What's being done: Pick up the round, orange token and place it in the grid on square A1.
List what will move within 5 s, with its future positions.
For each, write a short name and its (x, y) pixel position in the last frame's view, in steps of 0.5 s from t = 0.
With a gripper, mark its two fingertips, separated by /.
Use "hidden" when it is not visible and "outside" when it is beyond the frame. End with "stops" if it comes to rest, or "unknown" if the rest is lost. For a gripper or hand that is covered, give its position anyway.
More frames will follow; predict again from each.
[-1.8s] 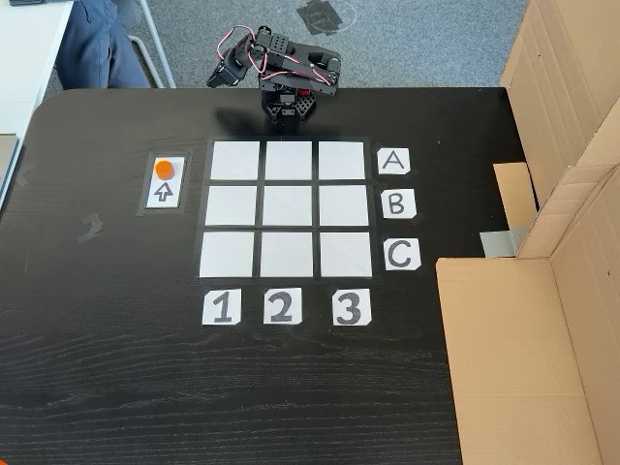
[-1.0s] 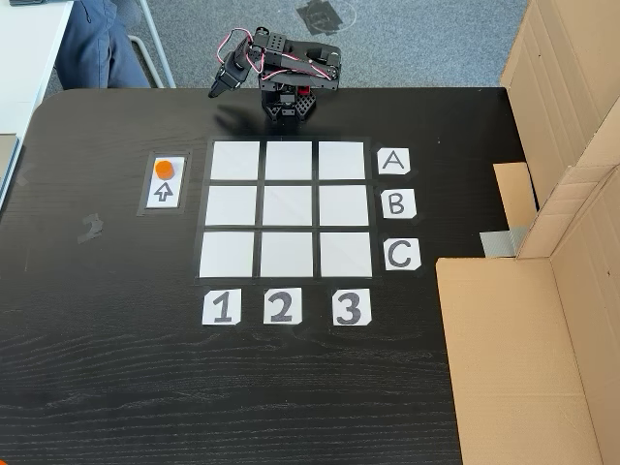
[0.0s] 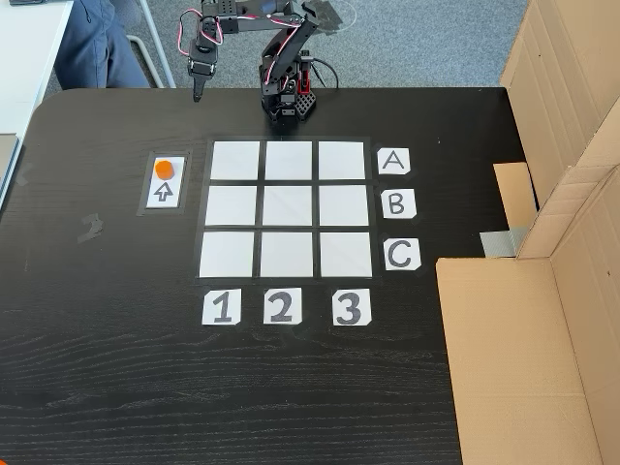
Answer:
round orange token: (165, 170) (165, 170) (165, 170) (165, 170) (165, 170) (165, 170) (165, 169) (164, 168) (159, 160) (163, 145) (187, 136)
gripper: (198, 89)/(197, 100) (181, 107)/(179, 124) (166, 125)/(163, 146) (163, 144)/(162, 165) (163, 157)/(162, 179) (166, 161)/(165, 184) (164, 163)/(163, 181) (163, 165)/(163, 176) (160, 160)/(159, 170) (157, 139)/(156, 149) (180, 113)/(181, 123)

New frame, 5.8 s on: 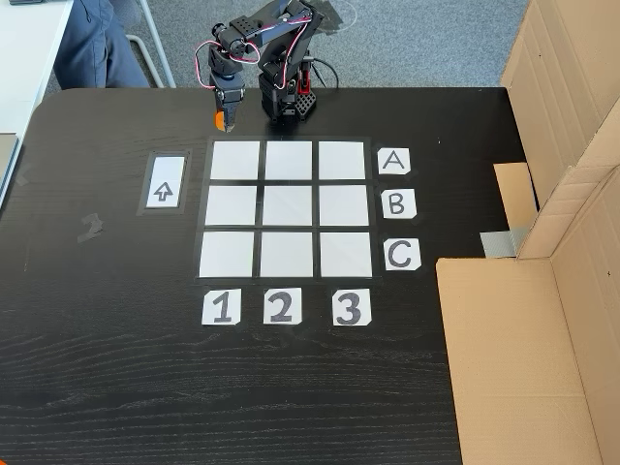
round orange token: (224, 121) (227, 136) (230, 145) (231, 150) stops
gripper: (222, 120)/(227, 129) (226, 136)/(230, 145) (228, 144)/(233, 153) (229, 148)/(235, 157) (229, 150)/(235, 159) (230, 151)/(235, 159) (231, 151)/(239, 163) (227, 152)/(238, 168) (200, 150)/(210, 169) (152, 100)/(152, 118) (151, 36)/(144, 49)

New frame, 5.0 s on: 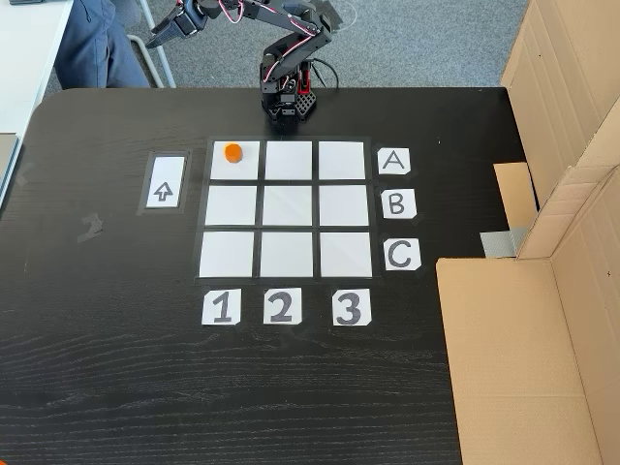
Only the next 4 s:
gripper: (151, 36)/(144, 49) (181, 29)/(175, 37) (194, 55)/(192, 57) (198, 67)/(198, 67) (200, 73)/(200, 73) stops

